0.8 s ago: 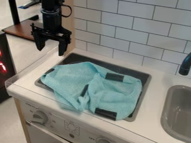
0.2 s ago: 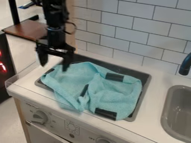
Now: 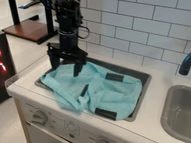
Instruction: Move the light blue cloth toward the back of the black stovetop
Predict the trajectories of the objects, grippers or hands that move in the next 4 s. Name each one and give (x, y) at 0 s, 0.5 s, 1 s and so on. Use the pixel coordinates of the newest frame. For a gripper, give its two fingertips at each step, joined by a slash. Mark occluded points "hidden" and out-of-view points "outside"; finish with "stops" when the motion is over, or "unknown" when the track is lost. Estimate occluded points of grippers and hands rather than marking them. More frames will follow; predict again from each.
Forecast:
light blue cloth: (94, 90) (94, 90) (94, 90) (95, 89) (96, 84) (97, 75) (96, 71) stops
black robot gripper: (55, 70)/(76, 76) (62, 76)/(82, 83) (64, 81)/(84, 88) (67, 79)/(86, 86) (71, 72)/(89, 78) (73, 64)/(91, 68) (73, 60)/(90, 64) (69, 63)/(86, 66) (63, 50)/(82, 53)

